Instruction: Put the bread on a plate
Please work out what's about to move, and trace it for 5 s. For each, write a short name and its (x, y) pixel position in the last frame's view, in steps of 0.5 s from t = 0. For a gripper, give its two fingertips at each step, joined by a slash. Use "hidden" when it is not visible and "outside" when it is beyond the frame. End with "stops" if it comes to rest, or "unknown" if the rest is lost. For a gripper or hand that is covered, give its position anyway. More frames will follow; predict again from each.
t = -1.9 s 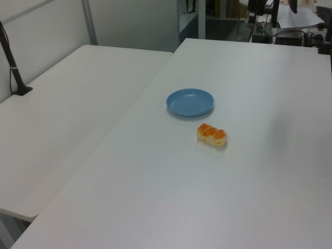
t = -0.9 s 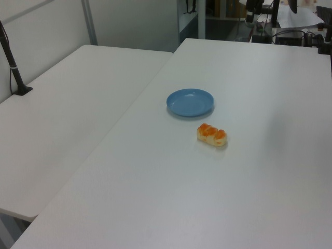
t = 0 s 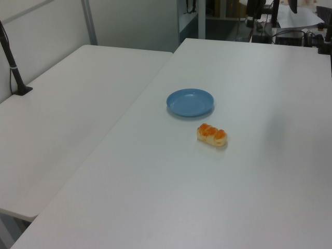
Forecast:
small bread roll with orange top: (212, 135) (212, 135) (212, 135) (212, 135) (212, 135) (212, 135) (212, 135) (212, 135) (212, 135) (214, 133) (208, 121)
gripper: (257, 18)/(250, 26) (257, 18)/(250, 26) (257, 23)/(250, 31) (249, 40)/(243, 48) (225, 88)/(215, 97) (220, 117)/(205, 128) (219, 122)/(204, 134) (220, 125)/(206, 138) (221, 127)/(207, 141) (217, 132)/(211, 138) (211, 119)/(204, 124)

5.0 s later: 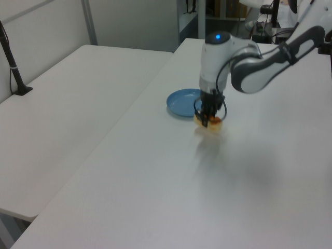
small bread roll with orange top: (208, 122) (200, 86) (194, 93) (190, 95) (185, 100) stops
gripper: (211, 120)/(205, 125) (203, 83)/(196, 86) (197, 92)/(191, 95) (196, 92)/(187, 96) (198, 89)/(185, 95) (212, 68)/(198, 77) (266, 16)/(260, 26) (268, 15)/(260, 25) (263, 17)/(254, 27) (258, 16)/(250, 26) (254, 17)/(246, 26)

